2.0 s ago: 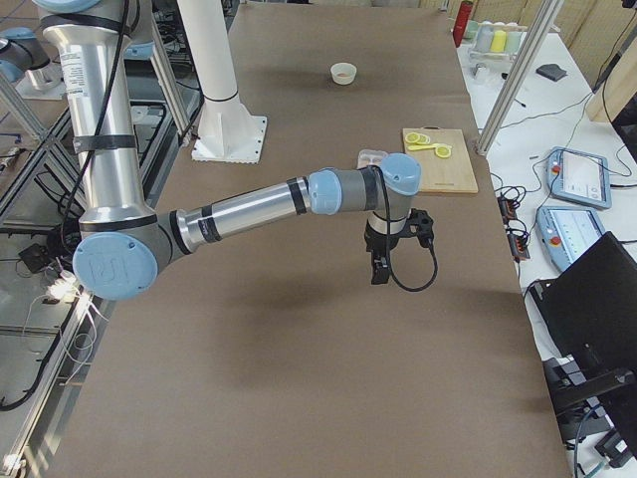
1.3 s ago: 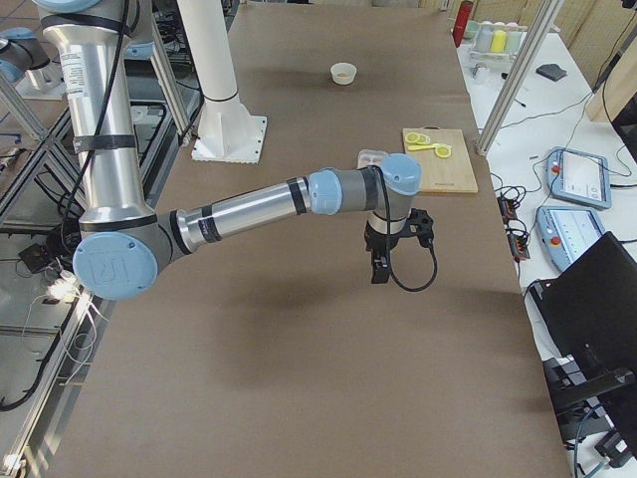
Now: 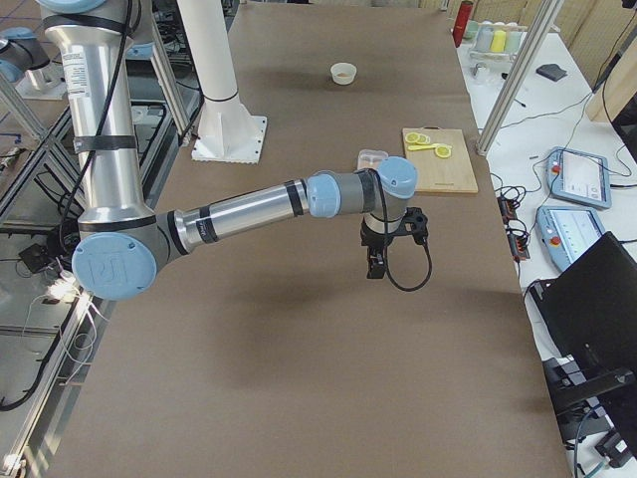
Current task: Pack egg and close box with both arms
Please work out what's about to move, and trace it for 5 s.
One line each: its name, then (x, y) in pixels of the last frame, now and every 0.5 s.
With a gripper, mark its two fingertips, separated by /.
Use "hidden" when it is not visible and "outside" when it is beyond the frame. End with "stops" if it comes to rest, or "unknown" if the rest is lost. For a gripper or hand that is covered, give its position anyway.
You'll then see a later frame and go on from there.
robot's left gripper: outside outside (351, 7)/(351, 15) (351, 34)/(349, 41) (347, 51)/(344, 58) (346, 60)/(344, 67) (346, 64)/(344, 70) (344, 66)/(342, 72) (343, 67)/(341, 73) stops

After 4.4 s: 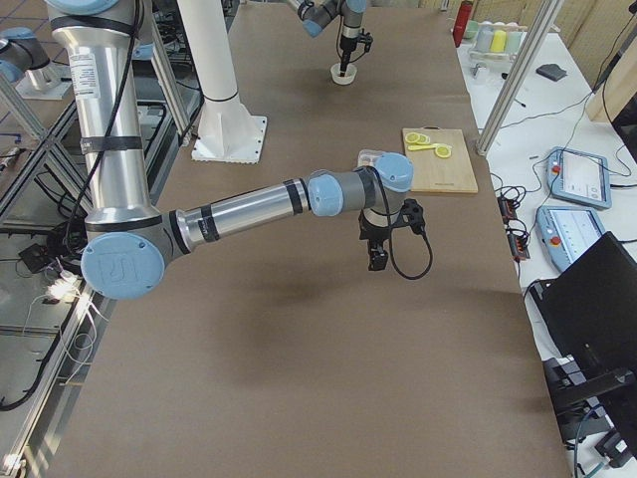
brown egg: (342, 76) (342, 76) (342, 75) (343, 72) (351, 61) (363, 77) (375, 100) (382, 120) (376, 133) (374, 142) (372, 147)
robot's left gripper: (343, 68)/(340, 74) (342, 71)/(340, 77) (342, 72)/(340, 77) (342, 65)/(340, 70) (350, 53)/(348, 57) (369, 57)/(368, 60) (383, 97)/(379, 99) (383, 116)/(380, 120) (377, 128)/(372, 133) (373, 140)/(368, 146) (371, 145)/(366, 151)

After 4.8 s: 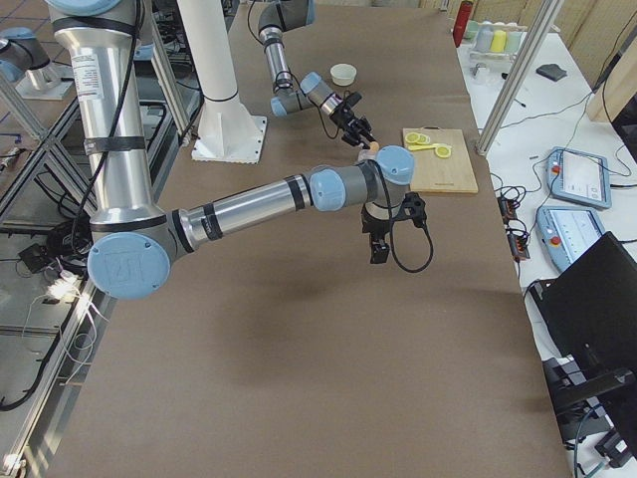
brown egg: (372, 147) hidden hidden hidden hidden hidden hidden hidden hidden hidden (376, 160)
robot's left gripper: (373, 143)/(368, 149) (369, 146)/(363, 152) (367, 145)/(361, 151) (368, 138)/(356, 150) (378, 127)/(366, 135) (390, 103)/(389, 102) (397, 40)/(397, 40) outside outside outside outside
robot's right gripper: (366, 233)/(374, 261) (366, 234)/(374, 262) (367, 233)/(374, 261) (367, 232)/(375, 260) (370, 229)/(377, 256) (374, 204)/(380, 229) (370, 185)/(373, 202) (369, 178)/(369, 178) (372, 172)/(372, 172) (372, 163)/(372, 163) (370, 151)/(370, 151)

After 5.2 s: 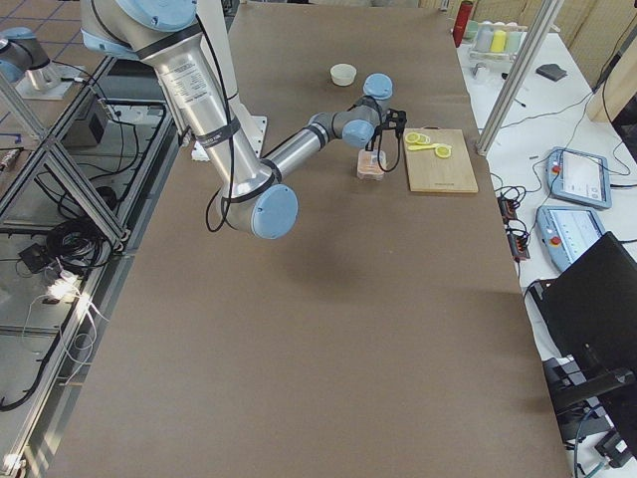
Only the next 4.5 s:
robot's right gripper: (370, 149)/(370, 149) (381, 154)/(381, 154) (398, 189)/(398, 189) (394, 236)/(394, 236) (380, 278)/(380, 278) (374, 305)/(374, 306) (371, 296)/(374, 320) (368, 292)/(372, 323) stops

